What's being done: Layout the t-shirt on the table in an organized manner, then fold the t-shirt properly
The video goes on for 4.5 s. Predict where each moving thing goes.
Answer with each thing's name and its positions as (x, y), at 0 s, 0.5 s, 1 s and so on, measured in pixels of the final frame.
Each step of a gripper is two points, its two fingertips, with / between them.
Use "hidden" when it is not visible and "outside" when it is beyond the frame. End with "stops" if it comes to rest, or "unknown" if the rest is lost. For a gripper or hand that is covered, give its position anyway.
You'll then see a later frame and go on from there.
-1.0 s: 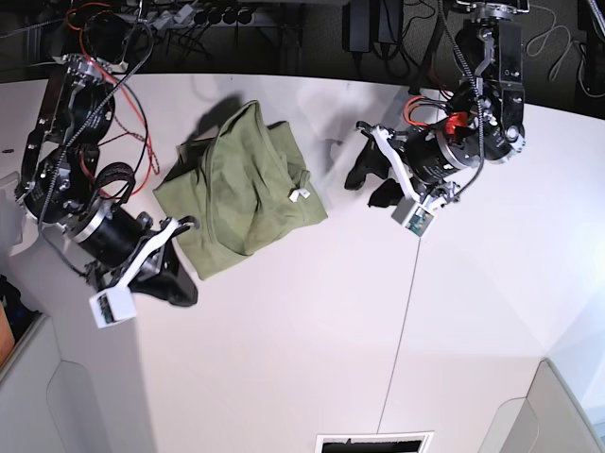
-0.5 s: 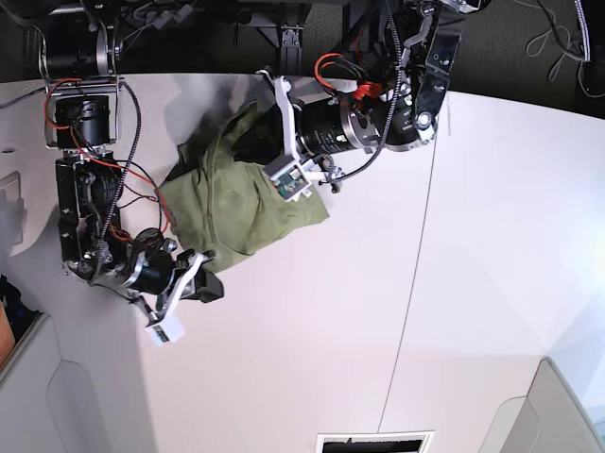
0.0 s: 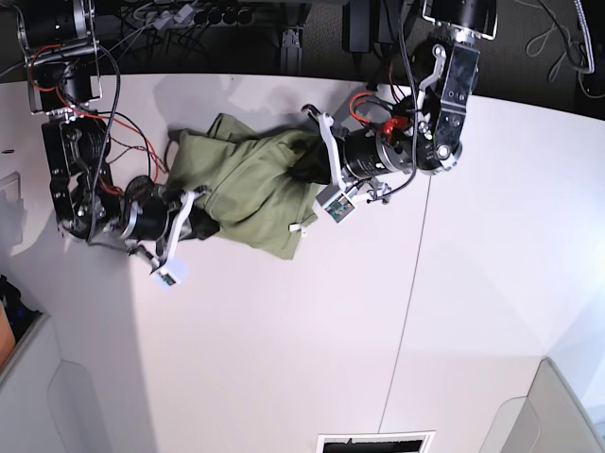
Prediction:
olive green t-shirt: (245, 185) (258, 181) (270, 176) (268, 177) (266, 177) stops
robot's left gripper: (293, 175)/(288, 168) (307, 231)/(302, 225) (311, 208)/(306, 201) (284, 171)/(278, 165) (281, 189)/(276, 182) (311, 147)/(305, 141) (363, 143)/(356, 137) (404, 52)/(397, 47) outside outside
robot's right gripper: (217, 240)/(217, 241) (254, 193)/(254, 193) (244, 225)/(244, 225) (252, 191)/(252, 191) (257, 216)/(257, 217) (250, 162)/(250, 162) (260, 179)/(260, 179) (241, 69)/(241, 69) outside outside

